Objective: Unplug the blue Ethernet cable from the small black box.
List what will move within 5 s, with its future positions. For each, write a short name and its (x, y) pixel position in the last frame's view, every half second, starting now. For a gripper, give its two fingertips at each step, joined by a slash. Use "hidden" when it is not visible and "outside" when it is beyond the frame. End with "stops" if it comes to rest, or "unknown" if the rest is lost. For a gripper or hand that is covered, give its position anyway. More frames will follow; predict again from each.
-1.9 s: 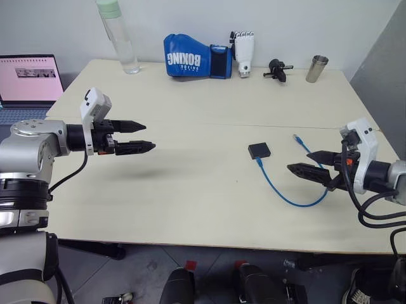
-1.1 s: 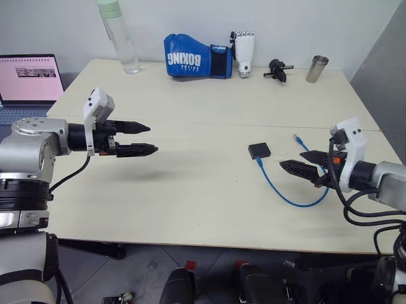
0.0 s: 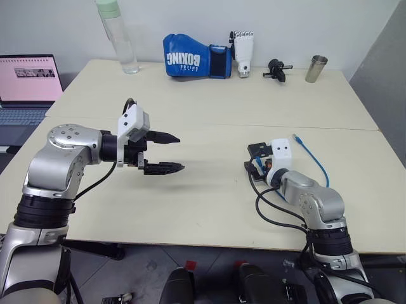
small black box: (259, 151) (252, 140) (245, 128) (232, 121) (220, 120) (218, 119) (218, 120) (219, 123) stops
blue Ethernet cable: (296, 178) (296, 166) (297, 153) (291, 144) (283, 141) (281, 141) stops
left gripper: (181, 141)/(185, 167) (186, 128)/(193, 151) (192, 116)/(200, 135) (201, 110)/(210, 127) (214, 113)/(220, 130) (219, 119)/(222, 129) (220, 121)/(221, 127) stops
right gripper: (265, 160)/(246, 163) (261, 146)/(249, 151) (257, 133)/(252, 138) (246, 123)/(246, 129) (235, 120)/(236, 127) (233, 120)/(234, 127) (235, 118)/(235, 128) (249, 109)/(244, 127) (238, 113)/(233, 130) (235, 122)/(232, 134) (236, 125)/(232, 134)

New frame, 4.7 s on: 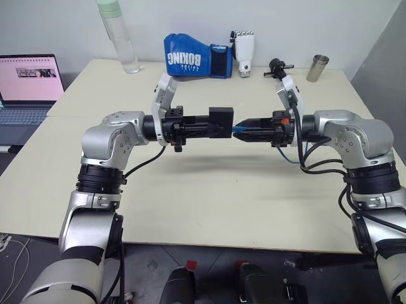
right gripper: (235, 125)/(232, 134) (236, 125)/(232, 134) (237, 126)/(232, 134) (236, 126)/(233, 133) (235, 127)/(233, 132) (236, 127)/(233, 133) (236, 128)/(234, 133) (248, 131)/(245, 137) (257, 132)/(254, 139) (244, 125)/(242, 136) (235, 124)/(233, 135)

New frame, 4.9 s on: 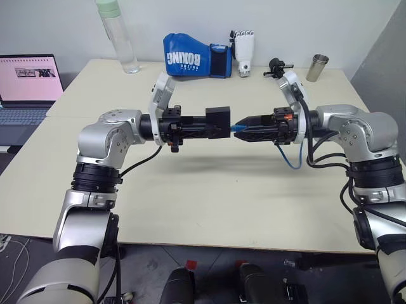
small black box: (218, 122) (218, 122) (218, 122) (218, 122) (219, 122) (219, 122) (219, 123) (217, 124) (219, 126) (219, 127) (192, 126)
blue Ethernet cable: (275, 144) (275, 145) (275, 145) (275, 145) (275, 145) (275, 145) (280, 146) (295, 151) (303, 164) stops
left gripper: (220, 123)/(221, 129) (220, 123)/(222, 129) (221, 123)/(222, 129) (221, 123)/(222, 129) (221, 123)/(222, 129) (221, 123)/(222, 129) (222, 124)/(223, 130) (220, 126)/(221, 131) (221, 127)/(223, 133) (221, 129)/(222, 134) (192, 126)/(195, 131)
right gripper: (235, 124)/(233, 135) (235, 124)/(233, 134) (236, 125)/(233, 134) (234, 124)/(232, 132) (234, 125)/(232, 132) (235, 125)/(232, 131) (241, 126)/(238, 132) (264, 130)/(261, 135) (276, 145)/(271, 150) (277, 144)/(262, 154) (264, 135)/(248, 149)

